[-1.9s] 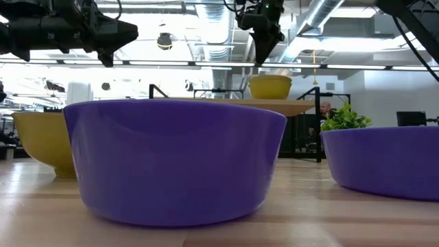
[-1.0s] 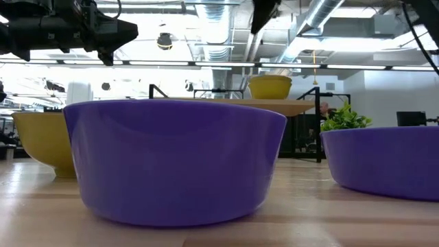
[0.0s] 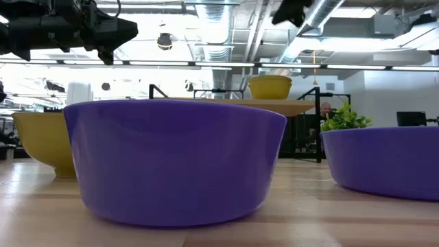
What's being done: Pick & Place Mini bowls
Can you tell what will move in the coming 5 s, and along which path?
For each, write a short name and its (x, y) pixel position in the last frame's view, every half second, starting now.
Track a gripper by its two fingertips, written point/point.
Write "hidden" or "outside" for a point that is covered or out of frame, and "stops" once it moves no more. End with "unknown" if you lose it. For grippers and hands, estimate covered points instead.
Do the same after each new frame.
robot's left gripper: (138, 30)/(136, 25) (138, 30)/(136, 25) (138, 30)/(136, 25) (138, 30)/(136, 25) (138, 30)/(136, 25) (137, 27)/(135, 22) (141, 13)/(137, 5) (132, 77)/(130, 68) (133, 75)/(133, 66) (116, 56)/(113, 47) (57, 86)/(48, 79)
robot's right gripper: (273, 23)/(273, 23) (307, 18)/(307, 18) (337, 22)/(337, 22) (345, 44)/(345, 44) (345, 58)/(345, 58) stops

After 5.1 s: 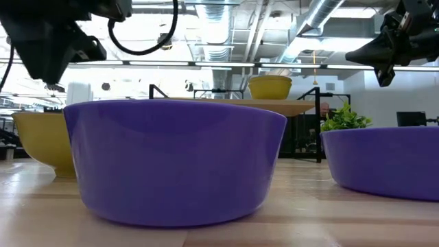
robot's left gripper: (49, 85)/(38, 78) (53, 72)/(41, 63) (55, 70)/(45, 61) (56, 70)/(45, 60) (57, 72)/(42, 57) (57, 77)/(19, 41) (55, 74)/(10, 34) (56, 99)/(3, 76) (63, 103)/(14, 90) (59, 119)/(1, 112) (61, 133)/(1, 131)

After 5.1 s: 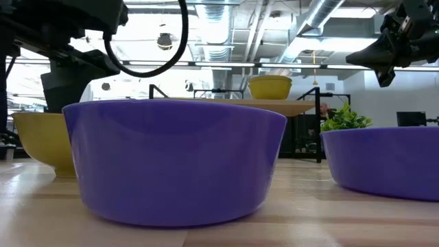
yellow bowl: (75, 142) (75, 142) (75, 142) (75, 142) (77, 142) (100, 113) (159, 53) (202, 28) (217, 25) (213, 49) (209, 52)
robot's left gripper: (62, 133)/(2, 131) (68, 131)/(7, 127) (64, 131)/(14, 128) (61, 143)/(20, 144) (54, 143)/(34, 143) (61, 103)/(60, 103) (139, 41)/(138, 41) (189, 18)/(188, 18) (201, 26)/(201, 26) (198, 47)/(197, 47) (194, 53)/(193, 54)
robot's right gripper: (345, 61)/(345, 61) (345, 61)/(345, 61) (345, 61)/(345, 61) (345, 61)/(345, 61) (345, 61)/(345, 61) (345, 60)/(345, 60) (344, 55)/(344, 55) (344, 45)/(344, 45) outside outside (279, 17)/(279, 20)

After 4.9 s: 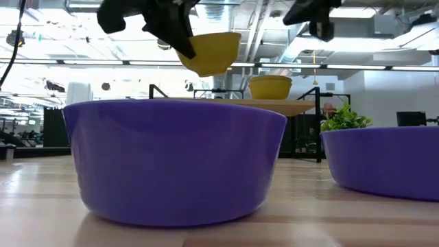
yellow bowl: (209, 54) (209, 46) (209, 47) (209, 48) (211, 49) (215, 50) (216, 49) (221, 48) (225, 47) (242, 56) (252, 58)
robot's left gripper: (193, 54)/(193, 55) (193, 49)/(193, 49) (193, 50)/(193, 50) (194, 50)/(193, 51) (195, 50)/(194, 50) (200, 49)/(199, 50) (201, 50)/(200, 50) (206, 46)/(206, 46) (212, 41)/(210, 42) (219, 33)/(214, 38) (190, 16)/(188, 14)
robot's right gripper: (285, 22)/(285, 23) (255, 17)/(258, 28) (230, 27)/(236, 38) (230, 37)/(236, 47) (232, 42)/(238, 51) (230, 54)/(237, 62) (231, 51)/(234, 55) (234, 54)/(234, 54) (240, 55)/(240, 55) (254, 64)/(254, 64) (257, 43)/(257, 43)

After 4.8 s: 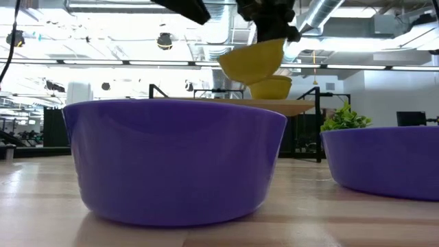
yellow bowl: (252, 62) (251, 51) (250, 41) (260, 47) (268, 52) (268, 58) (268, 65) (267, 72) (268, 76) (270, 80) (270, 80)
robot's left gripper: (208, 20)/(204, 22) (160, 33)/(157, 29) (149, 26)/(145, 18) (141, 39)/(135, 30) stops
robot's right gripper: (260, 60)/(260, 60) (252, 25)/(252, 25) (258, 37)/(258, 37) (267, 48)/(267, 48) (278, 55)/(278, 55) (275, 67)/(275, 67) (275, 73)/(275, 73) (275, 73)/(275, 73) (277, 75)/(277, 75) (276, 74)/(279, 76) (278, 63)/(283, 66)

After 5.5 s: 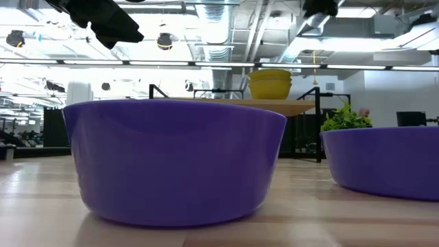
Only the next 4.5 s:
purple bowl: (414, 163) (414, 163) (414, 163) (414, 163) (414, 163) (414, 163) (412, 163) (408, 163) (403, 155) (333, 67)
robot's left gripper: (143, 38)/(136, 28) (144, 36)/(138, 26) (144, 34)/(138, 24) (145, 34)/(139, 23) (145, 33)/(139, 23) (146, 31)/(140, 21) (147, 30)/(141, 19) stops
robot's right gripper: (302, 12)/(303, 18) outside outside outside outside outside outside outside outside (379, 58)/(379, 58)

